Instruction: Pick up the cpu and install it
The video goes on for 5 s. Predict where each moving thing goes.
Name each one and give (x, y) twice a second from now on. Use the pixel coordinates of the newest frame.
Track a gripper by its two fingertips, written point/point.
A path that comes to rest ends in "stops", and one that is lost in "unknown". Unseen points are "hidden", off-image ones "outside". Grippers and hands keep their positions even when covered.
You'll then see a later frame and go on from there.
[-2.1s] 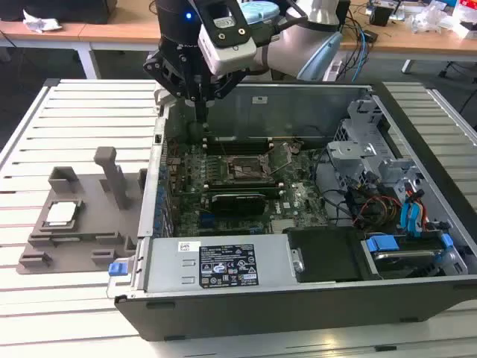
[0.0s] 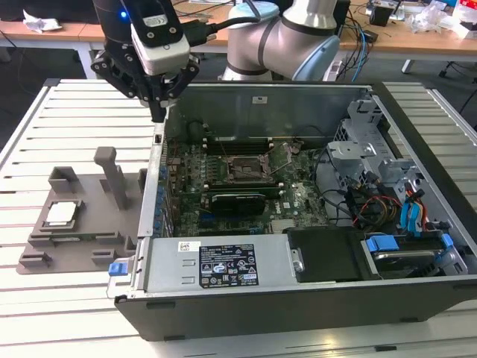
gripper: (160, 121)/(160, 121) (152, 121)/(151, 121) (137, 121)/(136, 121) (128, 121)/(128, 121) (119, 121)/(119, 121) (110, 122)/(109, 122) (100, 122)/(100, 122) (93, 122)/(93, 122) (87, 122)/(86, 122) (78, 122)/(78, 122) (72, 122)/(71, 122)

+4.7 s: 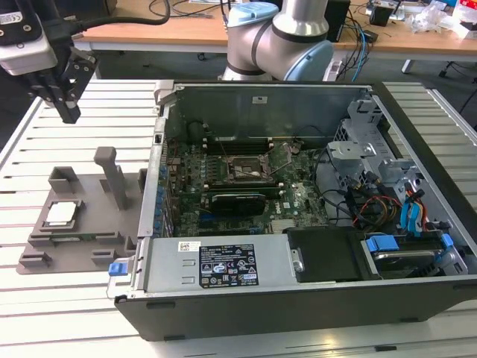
gripper: (75, 122)/(75, 122) (68, 122)/(68, 122) (61, 122)/(61, 122) (55, 123)/(55, 123) (47, 123)/(47, 123) (42, 123)/(42, 123) (36, 123)/(36, 123) (29, 123)/(29, 123) (20, 123)/(19, 123) stops

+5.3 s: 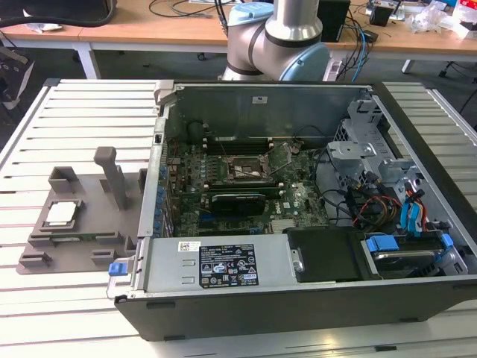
gripper: (19, 123)/(19, 123) (30, 123)/(8, 123) (35, 125)/outside (34, 126)/outside (34, 125)/outside (35, 127)/outside (37, 130)/outside (38, 132)/(1, 133) (39, 134)/(2, 135) (40, 136)/(3, 137) (42, 138)/(5, 139)

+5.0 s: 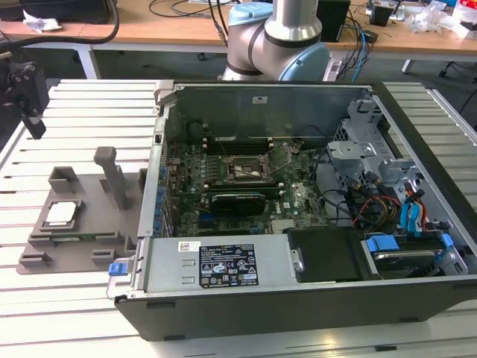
gripper: (42, 138)/(5, 139) (43, 140)/(6, 140) (44, 141)/(7, 142) (45, 143)/(9, 144) (46, 145)/(10, 146) (48, 147)/(12, 148) (49, 150)/(13, 150) (50, 151)/(14, 152) (50, 152)/(15, 153) (52, 155)/(17, 155) (53, 157)/(18, 158)

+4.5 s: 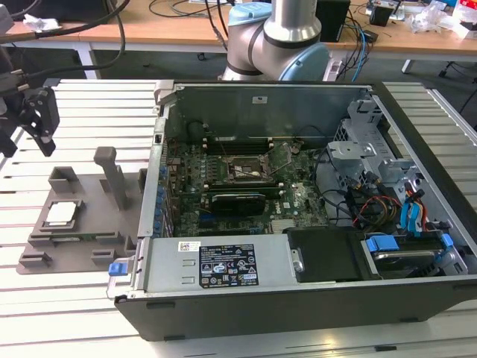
gripper: (52, 155)/(17, 155) (53, 157)/(18, 158) (54, 159)/(20, 160) (55, 161)/(21, 162) (56, 162)/(23, 163) (57, 164)/(24, 165) (58, 165)/(25, 166) (59, 168)/(26, 168) (60, 169)/(28, 170) (61, 171)/(29, 172) (63, 174)/(31, 175)

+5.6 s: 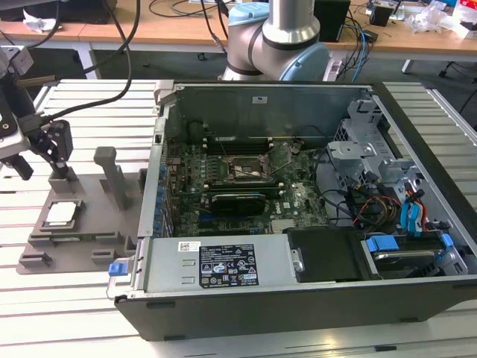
gripper: (65, 177)/(33, 178) (66, 178)/(34, 179) (66, 179)/(35, 180) (67, 181)/(36, 182) (70, 185)/(39, 186) (70, 186)/(40, 187) (72, 189)/(42, 190) (72, 190)/(42, 191) (73, 191)/(43, 192) stops

